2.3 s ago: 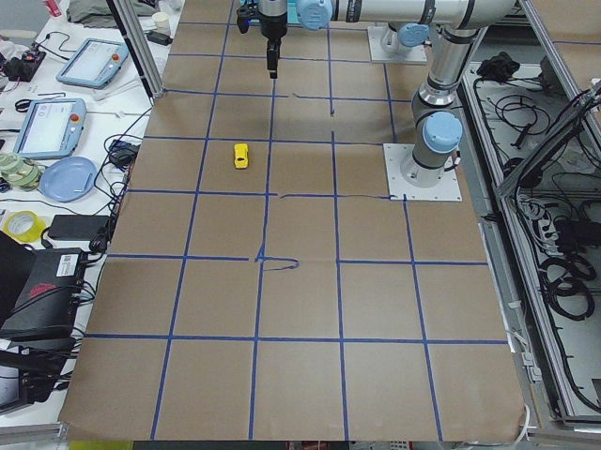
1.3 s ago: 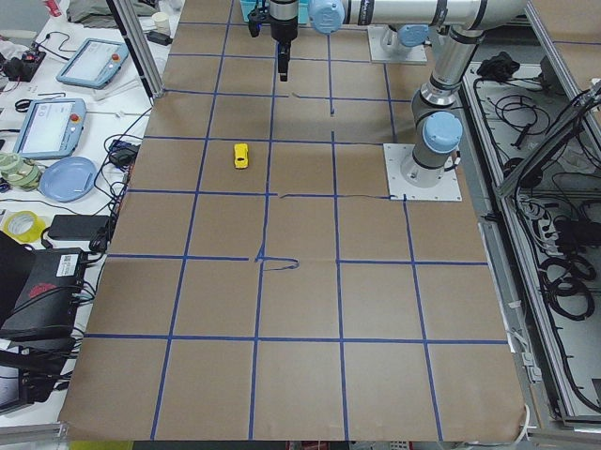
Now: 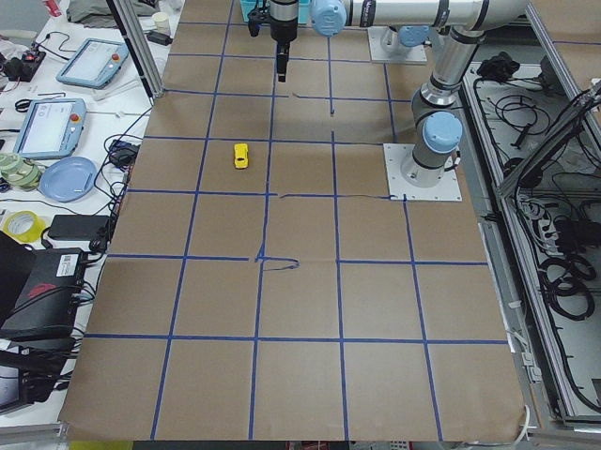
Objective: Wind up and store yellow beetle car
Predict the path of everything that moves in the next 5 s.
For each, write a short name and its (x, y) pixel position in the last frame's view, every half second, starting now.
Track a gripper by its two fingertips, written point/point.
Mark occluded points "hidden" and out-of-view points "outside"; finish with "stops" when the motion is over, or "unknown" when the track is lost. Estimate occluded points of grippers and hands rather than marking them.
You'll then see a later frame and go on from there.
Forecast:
robot's left gripper: (283, 82)/(284, 64) (284, 83)/(285, 65) (283, 83)/(285, 65) (283, 83)/(284, 65) (283, 83)/(284, 64) (276, 83)/(277, 65) (279, 95)/(266, 78) (277, 110)/(253, 102) (267, 127)/(242, 124) (258, 140)/(234, 140) (255, 148)/(231, 149)

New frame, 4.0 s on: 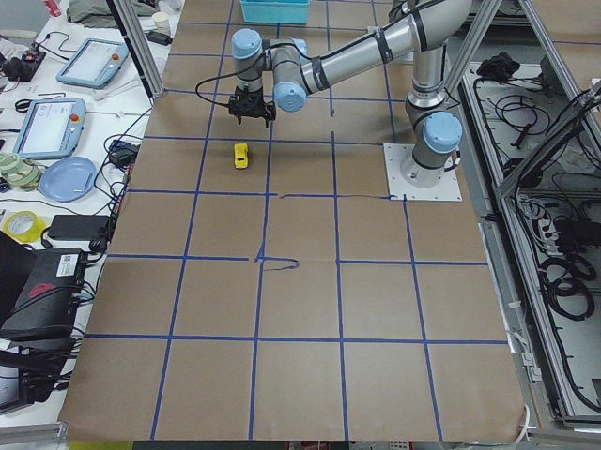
yellow beetle toy car: (241, 156) (241, 156) (241, 156) (241, 155) (241, 150) (241, 146) (241, 143) (242, 143) (243, 143) (244, 148) (245, 152)
robot's left gripper: (267, 127)/(242, 124) (258, 140)/(234, 140) (255, 148)/(231, 149) (255, 152)/(232, 154) (246, 152)/(235, 153) (242, 141)/(231, 142) (248, 137)/(237, 137) (250, 138)/(239, 138) (252, 139)/(241, 138) (252, 141)/(241, 141) (251, 147)/(240, 147)

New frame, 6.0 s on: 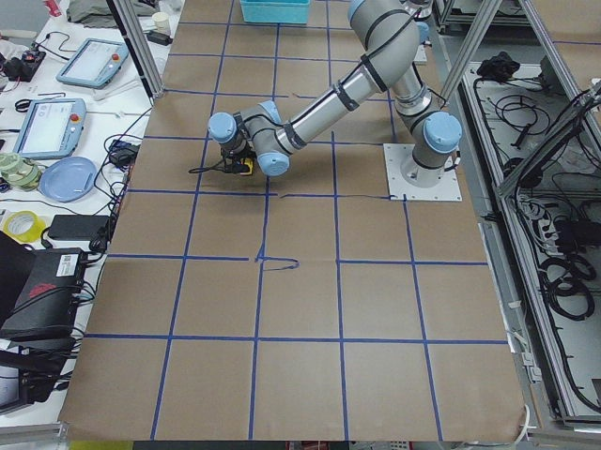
robot's left gripper: (253, 159)/(242, 160) (254, 164)/(243, 164) (255, 171)/(244, 171) (258, 169)/(238, 169) (256, 159)/(233, 157) (246, 126)/(227, 110) (261, 101)/(249, 83) (270, 93)/(263, 75) (277, 80)/(273, 64) (284, 78)/(281, 61) (284, 78)/(283, 60)
robot's right gripper: outside outside outside outside outside outside outside (283, 2)/outside (285, 7)/outside (290, 14)/(274, 6) (295, 21)/(275, 20)

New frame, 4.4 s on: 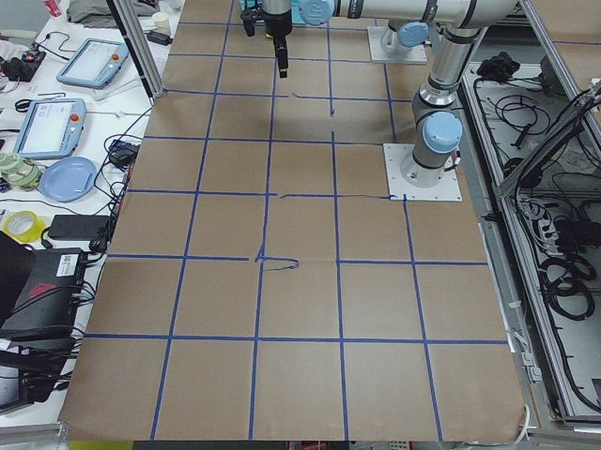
robot's right gripper: (288, 12)/(274, 3) (295, 22)/(275, 20) (289, 16)/(270, 16) (283, 19)/(265, 20) (281, 27)/(263, 28) (280, 29)/(265, 30) (277, 30)/(269, 31) (272, 25)/(263, 25) (266, 7)/(257, 7) outside outside

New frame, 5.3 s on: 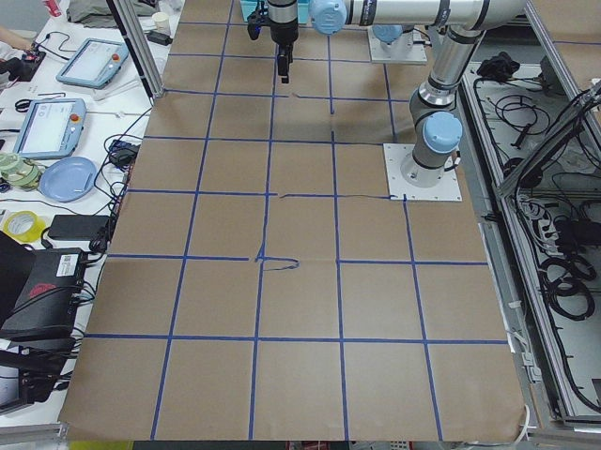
robot's right gripper: outside outside (285, 3)/(277, 4) (287, 1)/(276, 3) outside outside outside outside outside outside outside

